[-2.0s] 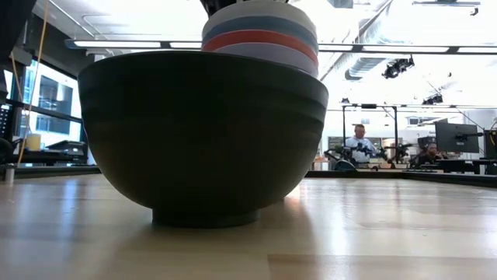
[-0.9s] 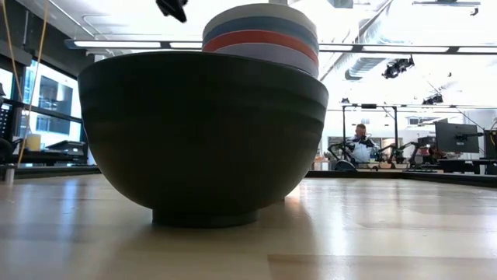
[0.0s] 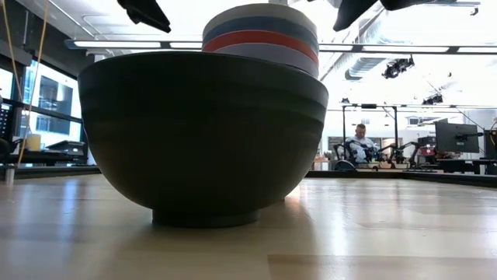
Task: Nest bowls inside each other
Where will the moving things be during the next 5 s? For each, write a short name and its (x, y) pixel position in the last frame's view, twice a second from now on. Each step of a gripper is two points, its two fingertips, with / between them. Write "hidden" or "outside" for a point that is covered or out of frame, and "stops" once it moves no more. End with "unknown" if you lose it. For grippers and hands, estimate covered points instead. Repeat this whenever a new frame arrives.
dark green bowl: (203, 134) (203, 134) (203, 134) (203, 134) (204, 126) (205, 107) (205, 97) hidden hidden hidden (248, 2)
robot's left gripper: (169, 31)/(168, 26) (156, 34)/(154, 27) (137, 37)/(134, 31) (126, 20)/(122, 13) (114, 8)/(110, 1) (111, 5)/outside (110, 5)/outside (105, 11)/(101, 3) (104, 27)/(101, 21) (108, 47)/(105, 44) (113, 43)/(111, 40)
robot's right gripper: (303, 39)/(326, 61) (300, 45)/(326, 66) (295, 101)/(328, 119) (296, 143)/(329, 155) (302, 147)/(305, 148) (313, 153)/(313, 153) (313, 97)/(313, 97) outside outside (278, 0)/(278, 0) (281, 8)/(281, 8)

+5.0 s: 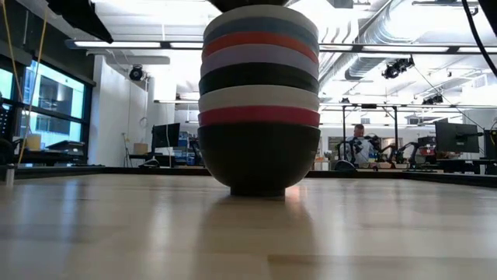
dark green bowl: (248, 2) (250, 6) (259, 13) (262, 19) (264, 23) (263, 27) stops
robot's left gripper: (113, 43)/(111, 40) (113, 43)/(111, 40) (113, 43)/(111, 40) (113, 43)/(110, 39) (112, 43)/(110, 39) (112, 43)/(110, 39) (112, 43)/(110, 39) outside outside outside (140, 6)/outside
robot's right gripper: (281, 8)/(281, 8) (280, 26)/(280, 26) (286, 44)/(287, 44) (286, 49)/(286, 49) (294, 70)/(294, 70) (289, 69)/(290, 70) (277, 48)/(286, 57) outside outside outside outside

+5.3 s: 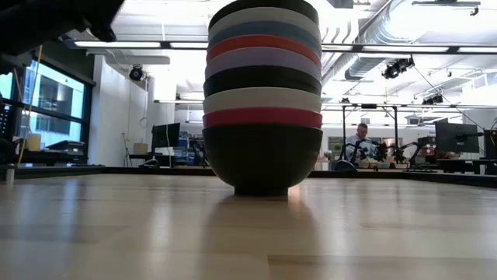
robot's left gripper: outside outside outside outside (131, 48)/(126, 44) (128, 57)/(118, 54) stops

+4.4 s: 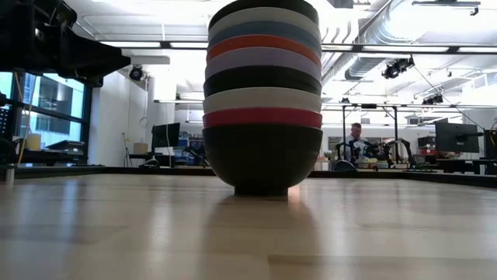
robot's right gripper: outside outside outside outside outside/(394, 5) (370, 44)/(371, 47) (366, 58)/(362, 61) (384, 25)/(377, 29) outside (402, 14)/(395, 20) (383, 46)/(380, 52)

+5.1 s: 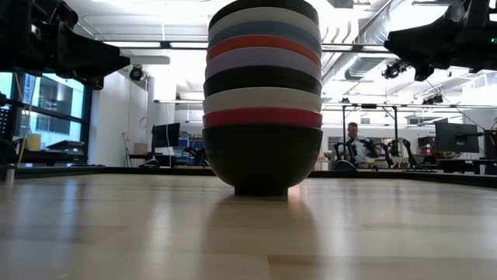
robot's right gripper: (382, 51)/(379, 57) (387, 53)/(382, 59) (390, 67)/(383, 73) (396, 76)/(387, 82) (398, 76)/(389, 82) (402, 73)/(392, 79) (402, 72)/(392, 79) (402, 73)/(392, 80) (413, 65)/(400, 73) (410, 61)/(398, 69) (406, 67)/(395, 74)

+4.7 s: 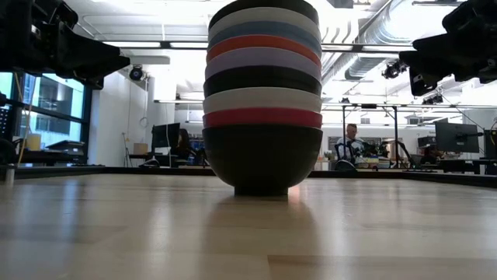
robot's right gripper: (406, 63)/(395, 71) (406, 70)/(395, 76) (415, 65)/(401, 71) (399, 76)/(390, 82) stops

